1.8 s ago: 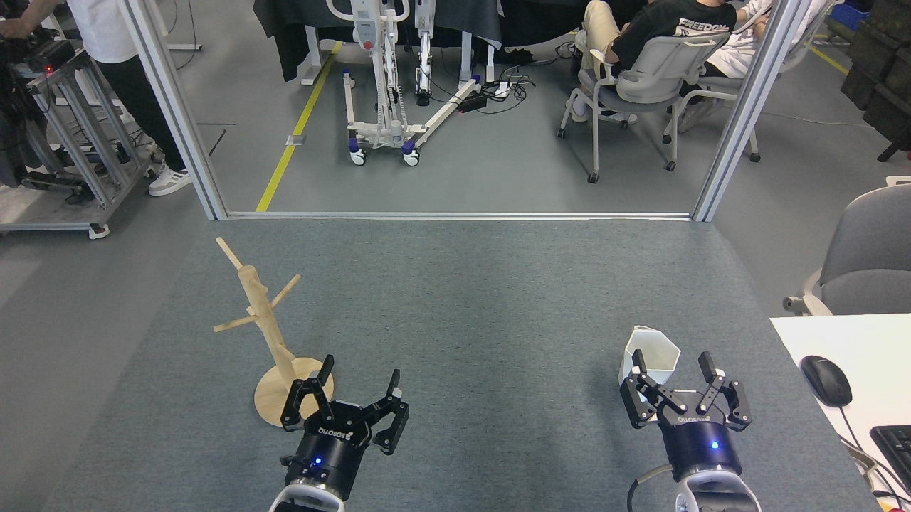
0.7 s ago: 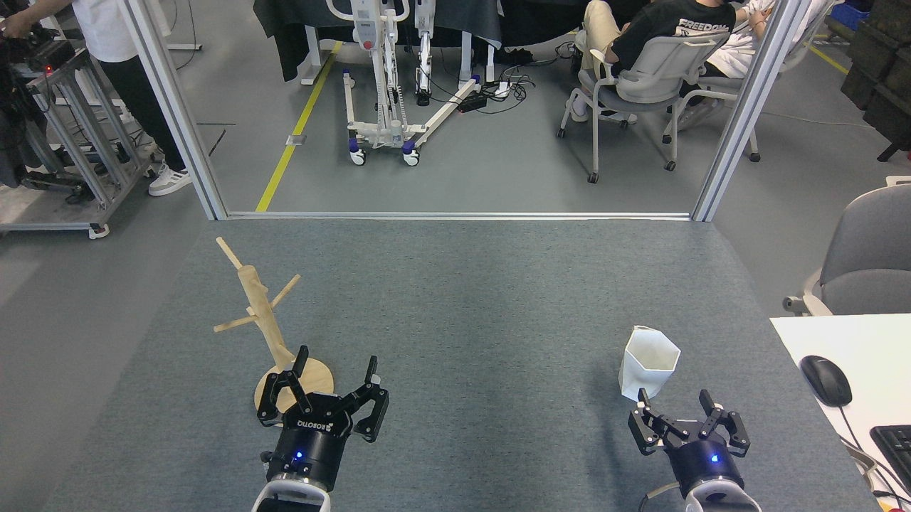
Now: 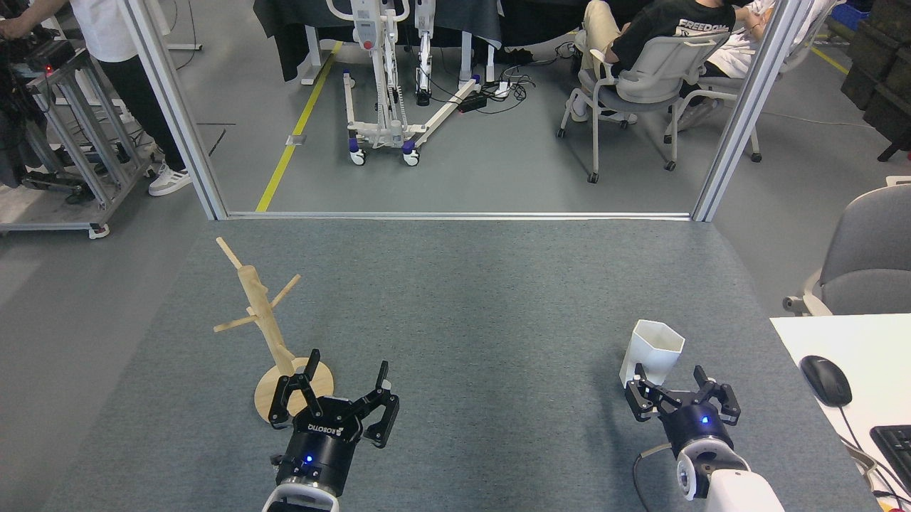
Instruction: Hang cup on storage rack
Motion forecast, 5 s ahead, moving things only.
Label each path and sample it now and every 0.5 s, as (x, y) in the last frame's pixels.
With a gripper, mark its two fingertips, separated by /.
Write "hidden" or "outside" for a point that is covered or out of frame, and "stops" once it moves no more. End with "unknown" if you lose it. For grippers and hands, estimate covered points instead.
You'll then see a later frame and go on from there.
white hexagonal cup: (651, 357) (647, 361) (646, 361) (650, 362) (657, 314) (607, 256) (529, 241) (507, 247) (499, 248) (491, 249) (483, 253)
robot's left gripper: (310, 347)/(374, 355) (311, 348)/(374, 357) (311, 349)/(375, 358) (310, 349)/(374, 357) (320, 343)/(383, 350) (371, 340)/(432, 357) (436, 364)/(490, 383) (431, 323)/(488, 334) (433, 289)/(490, 299) (436, 271)/(492, 281) (442, 266)/(494, 275)
robot's right gripper: (693, 372)/(639, 371) (678, 372)/(625, 372) (674, 360)/(622, 361) (653, 344)/(639, 345) (654, 302)/(654, 302) (604, 241)/(604, 241) (515, 218)/(515, 218) (503, 233)/(503, 233) (498, 230)/(498, 230) (488, 230)/(488, 230) (479, 234)/(479, 234)

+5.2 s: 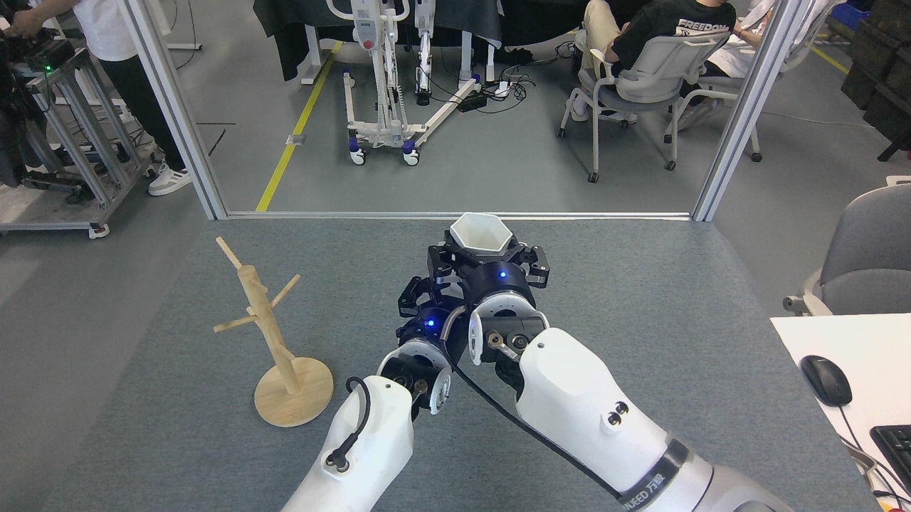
white hexagonal cup: (480, 255) (477, 255) (473, 251) (472, 248) (473, 246) (475, 242) (488, 245) (482, 255) (389, 312) (259, 352) (222, 367)
robot's left gripper: (446, 261)/(492, 269) (464, 259)/(478, 260) (475, 259)/(481, 260) (480, 259)/(484, 259) (483, 259)/(486, 260) (484, 260)/(488, 261) (502, 250)/(505, 251) (494, 251)/(495, 252) (399, 289)/(402, 290) (222, 333)/(226, 332) (184, 360)/(189, 360)
robot's right gripper: (476, 234)/(476, 234) (475, 237)/(475, 237) (505, 241)/(444, 243) (496, 244)/(436, 248) (498, 230)/(437, 235) (521, 157)/(454, 163) (673, 197)/(611, 191) (734, 369)/(674, 364) (726, 344)/(666, 340) (718, 341)/(659, 337) (716, 344)/(657, 341)

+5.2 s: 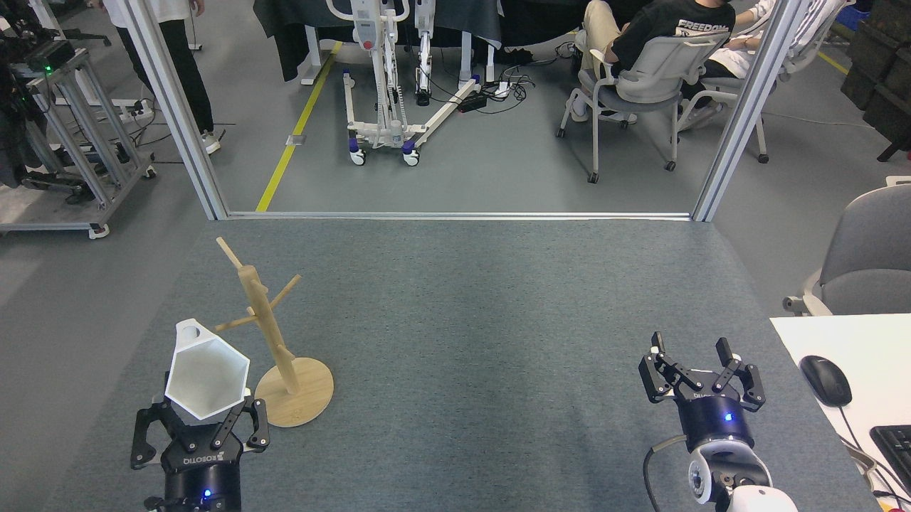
white hexagonal cup: (208, 373) (214, 362) (225, 357) (232, 353) (231, 352) (229, 355) (213, 352) (204, 354) (222, 361) stops
robot's left gripper: (186, 362)/(191, 361) (189, 349)/(194, 349) (201, 349)/(206, 350) (204, 340)/(209, 340) (205, 341)/(213, 342) (171, 348)/(239, 354) (165, 355)/(235, 359) (96, 406)/(175, 389) (61, 412)/(145, 382) (208, 248)/(292, 262) (380, 288)/(442, 315)
robot's right gripper: (716, 343)/(657, 339) (709, 341)/(650, 339) (706, 339)/(647, 337) (705, 340)/(646, 338) (702, 339)/(643, 338) (703, 336)/(644, 335) (704, 323)/(645, 322) (711, 308)/(650, 307) (713, 303)/(651, 303) (715, 303)/(653, 302) (723, 309)/(662, 305)

